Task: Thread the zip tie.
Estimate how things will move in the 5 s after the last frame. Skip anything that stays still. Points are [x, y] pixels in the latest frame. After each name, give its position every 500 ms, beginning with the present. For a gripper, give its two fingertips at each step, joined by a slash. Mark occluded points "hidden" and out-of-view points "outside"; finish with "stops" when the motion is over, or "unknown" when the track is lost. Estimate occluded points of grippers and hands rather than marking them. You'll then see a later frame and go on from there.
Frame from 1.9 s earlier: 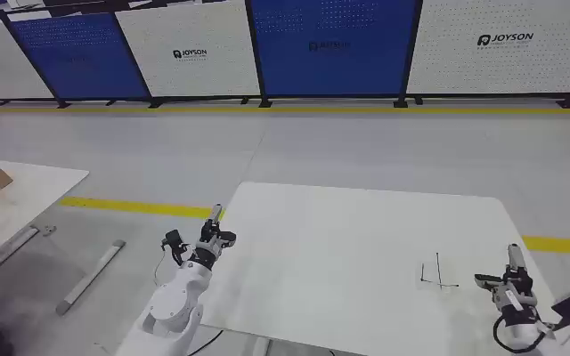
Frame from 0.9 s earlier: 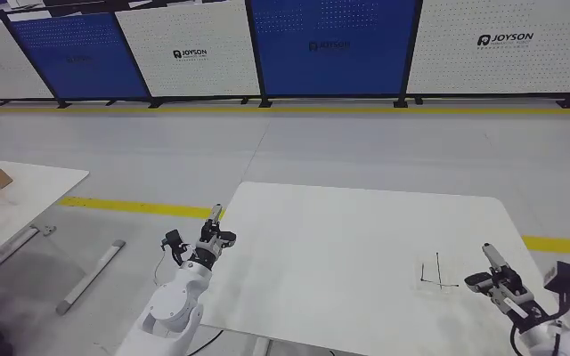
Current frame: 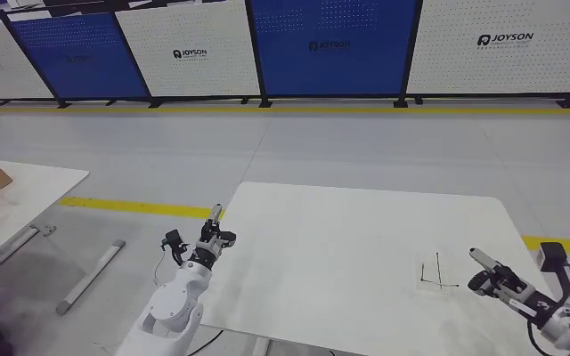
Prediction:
robot's right gripper: [472, 250]/[472, 278] [470, 249]/[473, 275] [454, 266]/[473, 287] [462, 263]/[483, 287] [446, 269]/[475, 295] [444, 268]/[471, 299] [443, 265]/[471, 297] [439, 266]/[476, 299] [444, 271]/[478, 298] [455, 283]/[462, 288] [452, 281]/[463, 289]

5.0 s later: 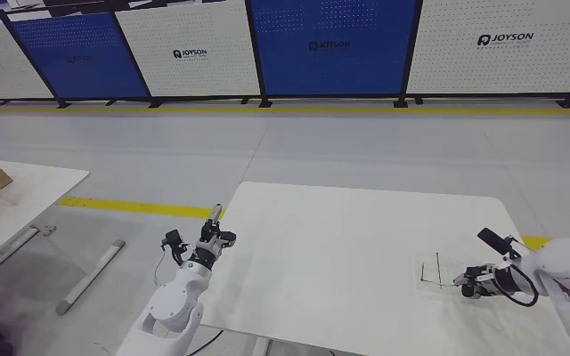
black zip tie: [440, 284] [440, 282] [442, 279] [447, 275] [448, 266] [442, 252] [427, 251] [412, 250] [399, 249] [386, 245] [369, 233]
robot's right gripper: [452, 281]/[463, 289] [452, 281]/[460, 286] [456, 280]/[457, 281] [468, 276]/[468, 277] [467, 275]/[468, 276] [458, 255]/[459, 255] [444, 257]/[444, 257] [435, 249]/[435, 249] [404, 244]/[405, 244] [403, 244]/[403, 244] [381, 229]/[381, 229]

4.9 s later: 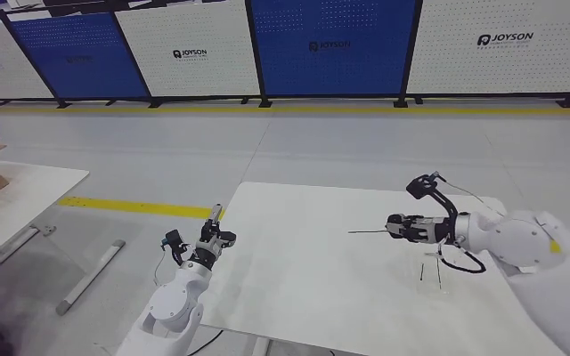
black zip tie: [370, 231] [368, 235] [368, 235] [364, 235] [356, 234] [349, 233] [348, 228] [347, 221] [345, 220] [344, 221] [338, 225]
robot's left gripper: [229, 233]/[218, 203] [229, 233]/[218, 203] [245, 225]/[235, 197] [278, 249]/[297, 225] [281, 254]/[298, 227] [282, 254]/[287, 218] [282, 254]/[287, 218] [282, 254]/[287, 218] [282, 254]/[287, 218] [282, 254]/[287, 218] [289, 255]/[290, 216]
robot's right gripper: [384, 227]/[385, 227] [380, 230]/[380, 230] [380, 230]/[380, 230] [380, 230]/[380, 230] [380, 229]/[381, 229] [359, 228]/[360, 228] [359, 228]/[360, 228] [360, 219]/[360, 218] [355, 217]/[356, 217] [355, 217]/[355, 217] [346, 222]/[346, 221]

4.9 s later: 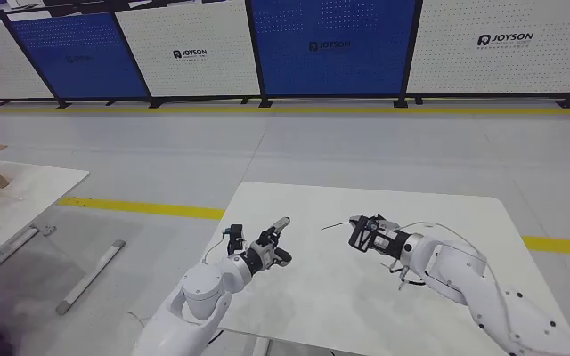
black zip tie: [340, 223] [331, 230] [331, 230] [331, 230] [331, 230] [331, 230] [331, 230] [328, 232] [322, 231] [320, 231] [318, 234]
robot's left gripper: [286, 254]/[288, 215] [305, 257]/[304, 215] [313, 256]/[307, 212] [322, 256]/[313, 209] [326, 254]/[314, 206] [332, 247]/[322, 211] [330, 228]/[330, 228] [330, 230]/[330, 230] [320, 227]/[320, 226] [318, 226]/[318, 225] [315, 230]/[315, 229]
robot's right gripper: [349, 220]/[350, 220] [339, 226]/[339, 225] [339, 226]/[339, 225] [339, 226]/[339, 225] [339, 226]/[339, 225] [339, 226]/[339, 225] [339, 226]/[339, 225] [341, 239]/[355, 203] [360, 239]/[394, 199] [358, 240]/[392, 200] [357, 230]/[384, 213]

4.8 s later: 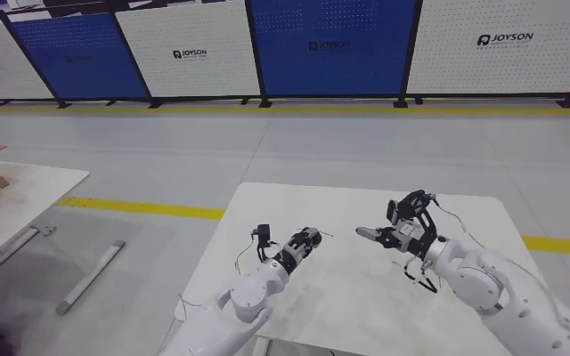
robot's right gripper: [356, 231]/[387, 206] [357, 230]/[385, 213] [344, 253]/[373, 222] [353, 238]/[380, 221] [355, 238]/[379, 227] [352, 238]/[368, 238] [362, 235]/[355, 254] [356, 233]/[350, 258] [370, 223]/[351, 262] [371, 208]/[354, 258] [353, 205]/[341, 257]

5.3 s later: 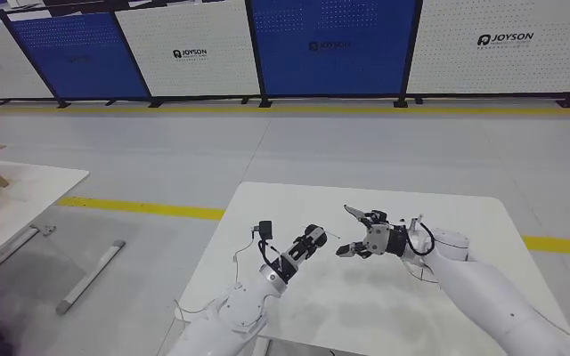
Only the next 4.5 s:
robot's right gripper: [347, 203]/[336, 253] [337, 214]/[331, 246] [335, 218]/[331, 242] [333, 230]/[333, 231] [332, 232]/[332, 232] [333, 232]/[333, 233] [333, 233]/[333, 234] [334, 232]/[334, 232] [344, 213]/[339, 250] [345, 209]/[345, 257]

